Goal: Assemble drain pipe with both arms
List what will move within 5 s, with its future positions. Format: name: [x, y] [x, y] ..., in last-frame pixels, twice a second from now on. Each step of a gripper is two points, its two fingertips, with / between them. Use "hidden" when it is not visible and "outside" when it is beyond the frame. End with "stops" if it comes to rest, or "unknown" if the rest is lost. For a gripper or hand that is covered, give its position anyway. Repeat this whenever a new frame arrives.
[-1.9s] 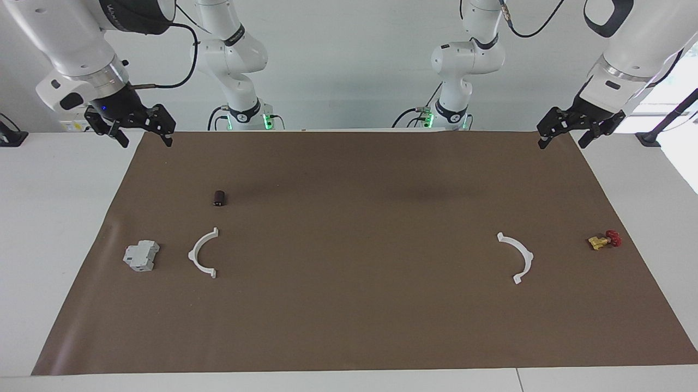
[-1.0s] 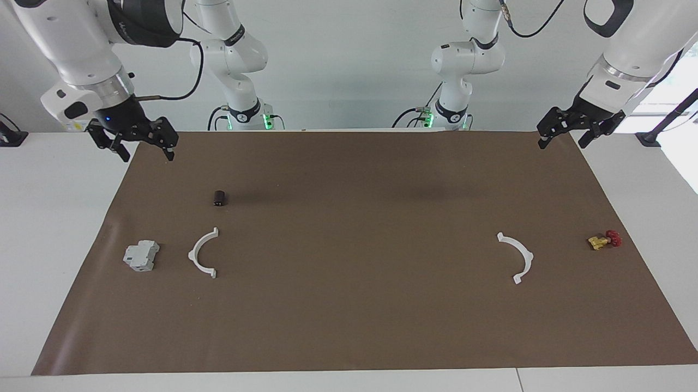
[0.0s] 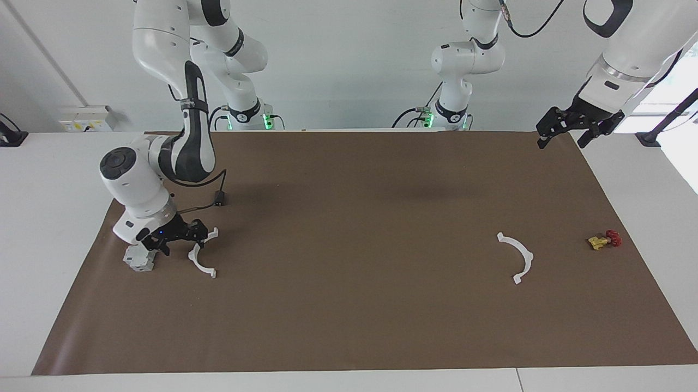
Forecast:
white half-ring pipe clamp: [203, 253] [204, 253] [222, 251] [241, 249] [282, 244] [335, 239] stops
white half-ring pipe clamp: [517, 257] [517, 257] [517, 257] [517, 257] [517, 257] [517, 257] [524, 248] [512, 237] [440, 236] [392, 245] [369, 244]
robot's left gripper: [544, 145]/[581, 144] [544, 151]/[581, 150] [537, 191]/[571, 190] [521, 234]/[552, 233] [512, 254]/[541, 253] [519, 258]/[537, 257] [532, 252]/[539, 252] [527, 237]/[535, 236] [447, 237]/[454, 236] [393, 247]/[400, 246] [375, 245]/[381, 244]
robot's right gripper: [169, 252]/[201, 246] [177, 260]/[200, 254] [184, 258]/[198, 255] [199, 260]/[207, 258] [279, 247]/[286, 246] [322, 242]/[329, 242] [328, 242]/[335, 242] [325, 243]/[334, 242] [279, 238]/[312, 237] [212, 211]/[248, 212] [173, 157]/[212, 159]

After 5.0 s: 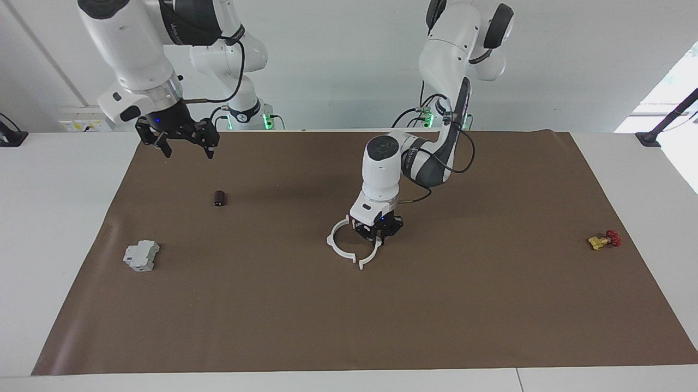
robot's left gripper: [375, 244]/[381, 244] [371, 239]/[377, 239] [368, 238]/[375, 237] [370, 240]/[376, 239] [369, 240]/[376, 239] [368, 239]/[375, 239] [365, 239]/[378, 238] [363, 238]/[392, 235] [446, 233]/[478, 226] [510, 197]/[544, 194] [544, 174]/[580, 171]
robot's right gripper: [171, 156]/[210, 157] [149, 144]/[188, 145] [149, 145]/[188, 146] [147, 146]/[186, 147] [143, 150]/[182, 151] stops

